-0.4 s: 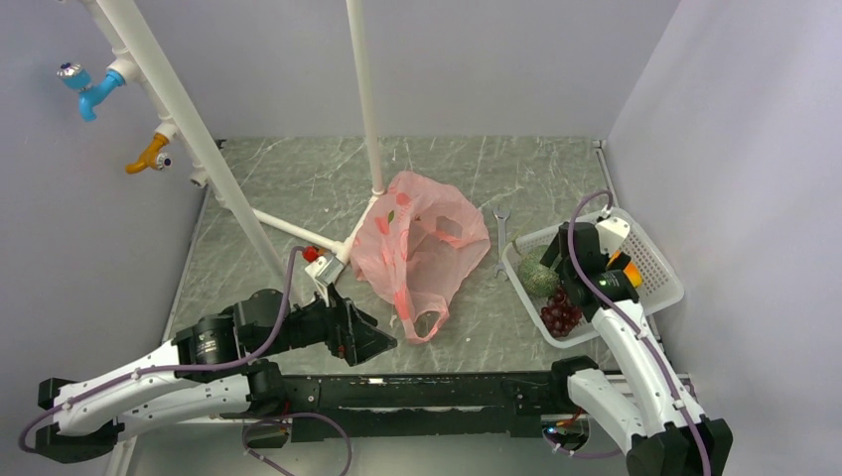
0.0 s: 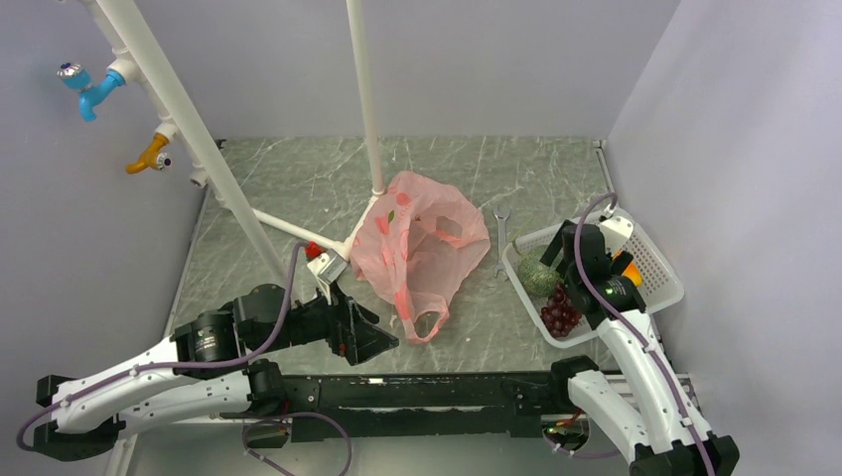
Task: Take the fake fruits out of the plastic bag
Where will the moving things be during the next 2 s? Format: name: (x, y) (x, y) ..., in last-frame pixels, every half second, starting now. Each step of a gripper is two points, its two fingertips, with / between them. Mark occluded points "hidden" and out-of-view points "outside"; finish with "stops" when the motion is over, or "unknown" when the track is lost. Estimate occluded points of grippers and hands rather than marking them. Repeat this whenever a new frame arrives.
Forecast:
robot's left gripper: (379, 319)/(398, 340) (376, 313)/(394, 336) (361, 290)/(373, 321) (342, 223)/(353, 276) (335, 216)/(350, 265)
robot's right gripper: (558, 251)/(595, 272) (560, 227)/(602, 247) (567, 226)/(610, 235) (604, 222)/(647, 233) (600, 220)/(645, 230)

